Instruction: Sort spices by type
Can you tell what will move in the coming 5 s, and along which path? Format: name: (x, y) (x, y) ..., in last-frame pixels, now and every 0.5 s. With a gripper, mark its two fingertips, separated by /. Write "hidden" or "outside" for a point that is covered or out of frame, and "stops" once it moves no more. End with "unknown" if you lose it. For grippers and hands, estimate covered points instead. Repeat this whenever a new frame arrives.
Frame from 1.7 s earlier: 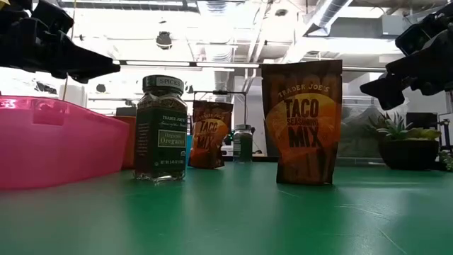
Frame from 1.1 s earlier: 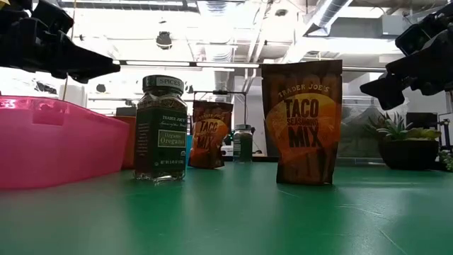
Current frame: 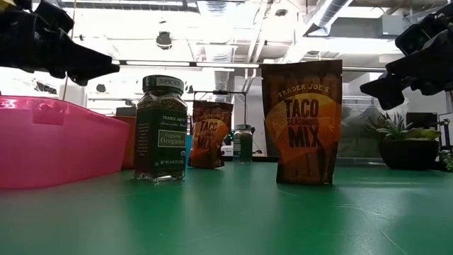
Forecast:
white-labelled seasoning jar: hidden hidden hidden hidden hidden hidden hidden (269, 117) (217, 100) (190, 122) (189, 129)
robot's left gripper: (117, 71)/(111, 64) (117, 73)/(113, 61) (118, 70)/(115, 57) (116, 25)/(111, 12) (122, 34)/(122, 24) (129, 38)/(129, 30) (131, 41)/(131, 34) (133, 33)/(133, 25) (131, 42)/(132, 35) (128, 53)/(129, 48) (129, 59)/(130, 54)
robot's right gripper: (386, 73)/(360, 93) (380, 2)/(354, 34) (370, 16)/(349, 48) (340, 54)/(332, 73) (304, 77)/(300, 82) (293, 101)/(288, 104) (290, 131)/(286, 130) (266, 100)/(265, 103) (212, 86)/(215, 86) (185, 105)/(190, 104) (185, 122)/(190, 122)

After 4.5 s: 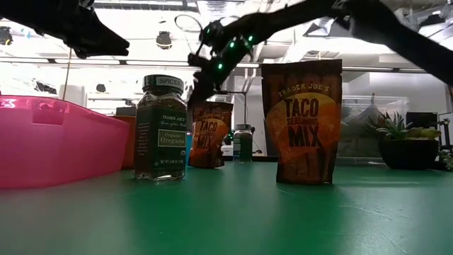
white-labelled seasoning jar: (190, 122) (189, 129) (188, 135) (188, 141) stops
robot's left gripper: (128, 53)/(129, 48) (129, 59)/(130, 54) (131, 45)/(130, 37) (102, 36)/(82, 23) outside outside outside outside outside outside outside
robot's right gripper: (185, 105)/(190, 104) (185, 122)/(190, 122) (184, 110)/(191, 111) (201, 73)/(205, 79) (219, 49)/(223, 54) (235, 41)/(246, 46) (226, 31)/(243, 38) (225, 13)/(247, 24) (224, 8)/(249, 22) (223, 3)/(249, 19) (223, 4)/(249, 19)

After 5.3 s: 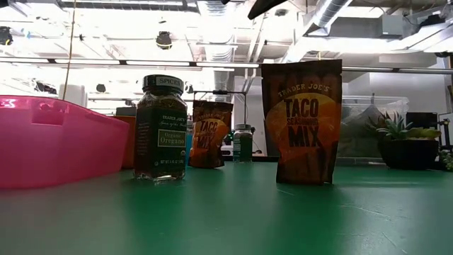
white-labelled bagel seasoning jar: hidden hidden hidden hidden hidden hidden hidden hidden (98, 50) (176, 61) (197, 68)
robot's left gripper: outside outside outside outside outside outside outside outside (134, 5)/outside (192, 38)/(186, 33) (196, 43)/(195, 39)
robot's right gripper: (223, 4)/(249, 19) (223, 4)/(249, 19) (223, 4)/(249, 19) (224, 4)/(249, 19) (224, 4)/(249, 19) (225, 21)/(251, 33) (208, 46)/(229, 51) (201, 52)/(218, 58) (226, 77)/(237, 77) (213, 59)/(218, 61) (201, 47)/(210, 52)

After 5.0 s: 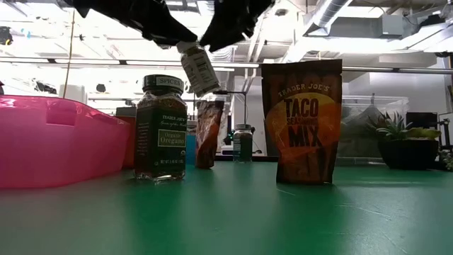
white-labelled bagel seasoning jar: (199, 69) (201, 65) (202, 63) (210, 74) (207, 42) (180, 1) (178, 1) (177, 9) (177, 20) (176, 26) (177, 29)
robot's left gripper: (196, 43)/(195, 39) (197, 41)/(198, 36) (197, 39)/(199, 33) (192, 30)/(195, 21) (178, 52)/(178, 44) (182, 33)/(179, 21) (183, 20)/(179, 11) (182, 31)/(179, 22) (180, 40)/(177, 31) (176, 55)/(174, 49) (176, 55)/(175, 48)
robot's right gripper: (199, 45)/(209, 51) (189, 50)/(202, 52) (187, 57)/(199, 57) (198, 70)/(207, 68) (195, 31)/(204, 35) outside outside outside/(178, 11) outside/(181, 12) outside/(183, 17) outside/(182, 12)

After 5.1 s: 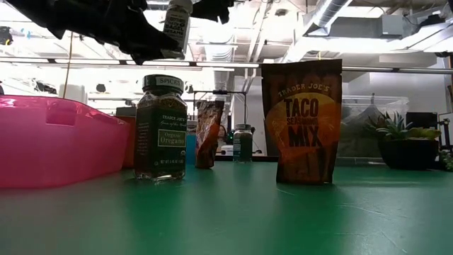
white-labelled bagel seasoning jar: (177, 29) (176, 33) (175, 38) (188, 62) (190, 89) (191, 109) (190, 117) (189, 125) (190, 133) (191, 138) (191, 139)
robot's left gripper: (177, 53)/(176, 45) (176, 57)/(174, 50) (175, 61)/(173, 53) (162, 58)/(164, 47) (145, 60)/(144, 49) (142, 53)/(143, 41) (143, 50)/(144, 36) (143, 52)/(143, 39) stops
robot's right gripper: outside/(182, 12) (159, 5)/(169, 25) (164, 19)/(169, 30) (176, 42)/(182, 51) (174, 86)/(182, 90) (181, 97)/(188, 98) (179, 102)/(186, 103) (179, 118)/(186, 117) (180, 121)/(190, 121) (185, 105)/(194, 106) (226, 115)/(235, 115)

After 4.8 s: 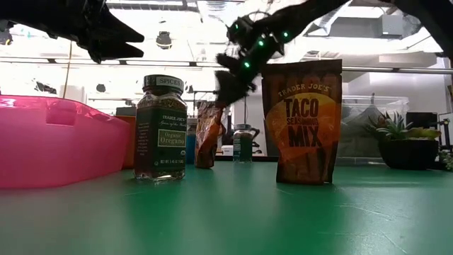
green-labelled spice jar: (243, 144) (243, 144) (243, 144) (243, 144) (220, 106) (180, 81) (131, 79) (128, 104) (127, 125) (129, 128) (130, 129)
robot's left gripper: (143, 52)/(143, 40) (143, 52)/(143, 40) (143, 52)/(143, 40) (143, 52)/(143, 41) (137, 44)/(135, 31) (127, 42)/(123, 27) (123, 38)/(121, 22) (123, 30)/(114, 13) (123, 30)/(114, 13) (123, 30)/(114, 13) (121, 40)/(113, 26)
robot's right gripper: (213, 106)/(222, 107) (233, 119)/(245, 118) (233, 133)/(247, 134) (231, 134)/(239, 134) (221, 117)/(228, 118) (167, 41)/(175, 48) (120, 64)/(130, 70) (118, 101)/(128, 104) (123, 109)/(133, 112) (121, 106)/(135, 110) (160, 53)/(166, 66)

